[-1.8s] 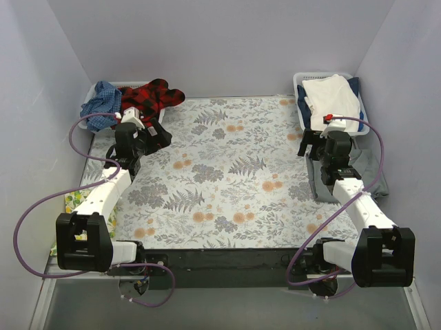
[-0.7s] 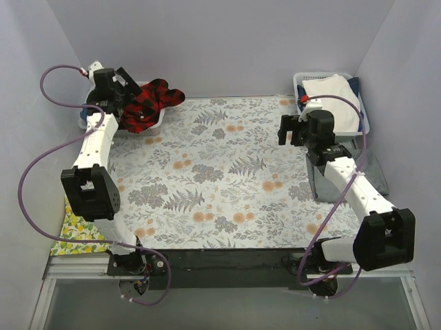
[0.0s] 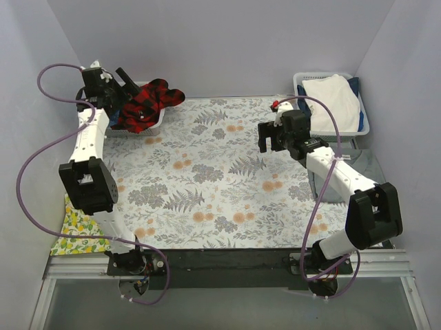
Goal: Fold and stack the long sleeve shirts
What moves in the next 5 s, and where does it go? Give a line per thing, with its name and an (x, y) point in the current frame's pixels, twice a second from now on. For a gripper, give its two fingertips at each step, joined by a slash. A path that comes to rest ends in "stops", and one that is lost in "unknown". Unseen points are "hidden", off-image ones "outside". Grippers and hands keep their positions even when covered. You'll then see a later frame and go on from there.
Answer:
red and black plaid shirt: (147, 104) (147, 104) (147, 104) (148, 91) (161, 85) (193, 98) (225, 133) (235, 177) (232, 180) (231, 181) (231, 170)
blue checked shirt: (101, 107) (101, 107) (101, 107) (104, 116) (104, 125) (99, 123) (102, 121) (107, 120) stops
robot's left gripper: (125, 103)/(142, 89) (144, 116)/(159, 102) (155, 99)/(160, 95) (156, 85)/(157, 84) (151, 39)/(153, 39) (201, 53)/(203, 53) (239, 62)/(239, 64) (216, 107)/(217, 108) (189, 132)/(190, 132) stops
robot's right gripper: (259, 143)/(280, 138) (259, 143)/(280, 138) (260, 146)/(281, 141) (261, 145)/(282, 140) (267, 133)/(290, 130) (260, 116)/(282, 110) (246, 122)/(263, 111) (250, 149)/(266, 139) (256, 167)/(273, 158) (260, 193)/(277, 186) (262, 196)/(278, 189)

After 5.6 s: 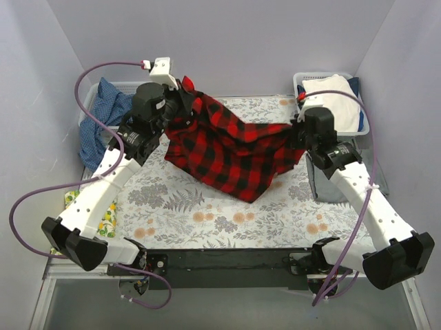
red and black plaid shirt: (229, 144) (242, 113) (238, 110) (236, 92) (236, 108) (228, 145) (220, 181) (220, 181) (220, 181) (223, 176) (228, 158)
robot's left gripper: (191, 95)/(192, 95) (185, 70)/(187, 70) (175, 60)/(177, 60) (189, 46)/(190, 45) (187, 97)/(188, 97) (166, 175)/(173, 170) (145, 178)/(157, 162) (156, 170)/(168, 159) (175, 174)/(189, 166) (176, 160)/(190, 154) (184, 131)/(197, 125)
robot's right gripper: (294, 134)/(294, 134) (336, 97)/(336, 97) (321, 102)/(321, 102) (316, 76)/(316, 76) (300, 109)/(300, 109) (288, 168)/(288, 168) (287, 199)/(289, 199) (298, 183)/(310, 185) (269, 163)/(279, 162) (258, 154)/(267, 153) (263, 132)/(272, 132)

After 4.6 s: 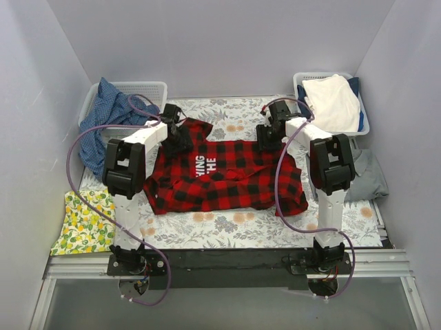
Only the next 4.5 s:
red and black plaid shirt: (224, 175) (229, 153) (229, 152) (229, 154) (224, 156) stops
robot's left gripper: (177, 157)/(190, 151) (184, 132)/(197, 126) (172, 137)/(189, 131) (167, 175)/(182, 168) (159, 190)/(167, 186) (151, 184)/(166, 174) (158, 191)/(172, 179) (160, 181)/(170, 173) (175, 169)/(176, 168) (167, 169)/(168, 168)
robot's right gripper: (258, 153)/(267, 152) (263, 131)/(272, 132) (266, 133)/(276, 133) (260, 184)/(269, 183) (267, 216)/(276, 215) (270, 226)/(280, 226) (268, 220)/(280, 218) (266, 218)/(278, 216) (270, 216)/(280, 215) (279, 202)/(279, 202)

